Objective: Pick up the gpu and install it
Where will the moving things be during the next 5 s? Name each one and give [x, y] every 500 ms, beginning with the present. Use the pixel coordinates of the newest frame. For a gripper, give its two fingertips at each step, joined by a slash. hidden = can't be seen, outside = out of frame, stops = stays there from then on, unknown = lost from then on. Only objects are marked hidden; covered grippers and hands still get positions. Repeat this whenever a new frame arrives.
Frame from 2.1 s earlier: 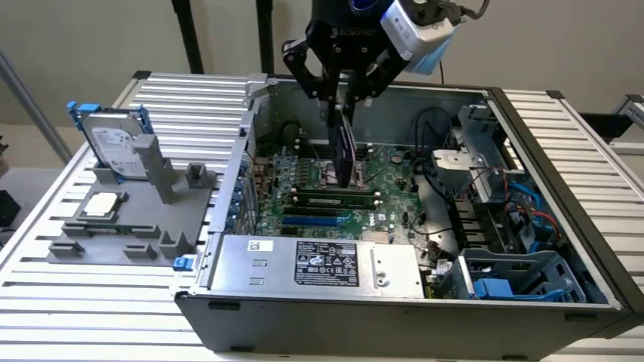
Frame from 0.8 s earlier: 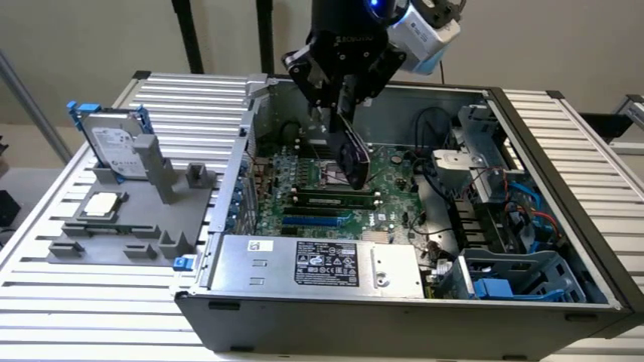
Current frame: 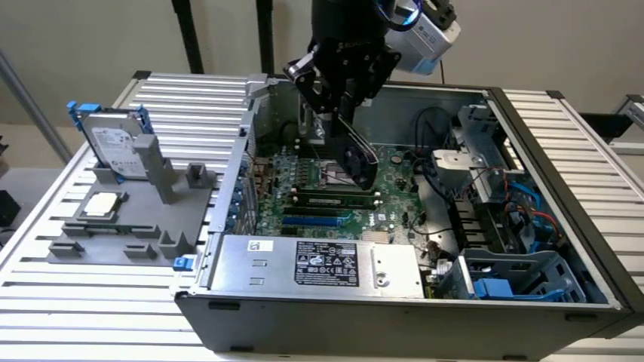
gripper: [338, 131]/[338, 131] [338, 133]/[338, 133] [337, 134]/[337, 134] [337, 136]/[337, 136] [337, 138]/[337, 138] [336, 141]/[336, 141] [336, 143]/[336, 143] [336, 146]/[336, 146] [336, 148]/[336, 148] [335, 151]/[335, 151] [335, 154]/[335, 154]

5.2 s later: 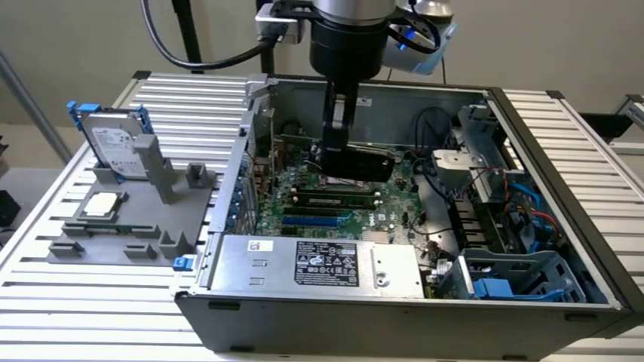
black graphics card: [337, 158] [334, 164] [330, 169] [327, 175] [324, 181] [321, 185] [318, 189] [315, 193] [313, 197] stops
gripper: [334, 156]/[334, 156] [330, 161]/[330, 161] [324, 166]/[324, 166] [321, 171]/[321, 171] [319, 176]/[319, 176] [318, 182]/[318, 182] [316, 188]/[316, 188] [313, 193]/[313, 193] [311, 197]/[311, 197] stops

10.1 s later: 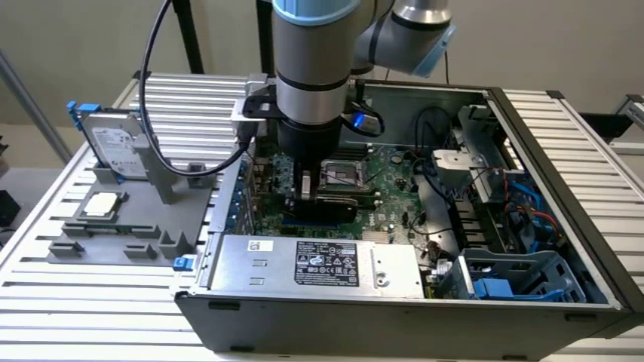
gripper: [306, 208]/[306, 208] [306, 208]/[306, 208] [306, 207]/[306, 207] [306, 207]/[306, 207] [305, 207]/[305, 207] [310, 208]/[310, 208] [311, 209]/[311, 209] [311, 209]/[311, 209] [312, 182]/[310, 227] stops

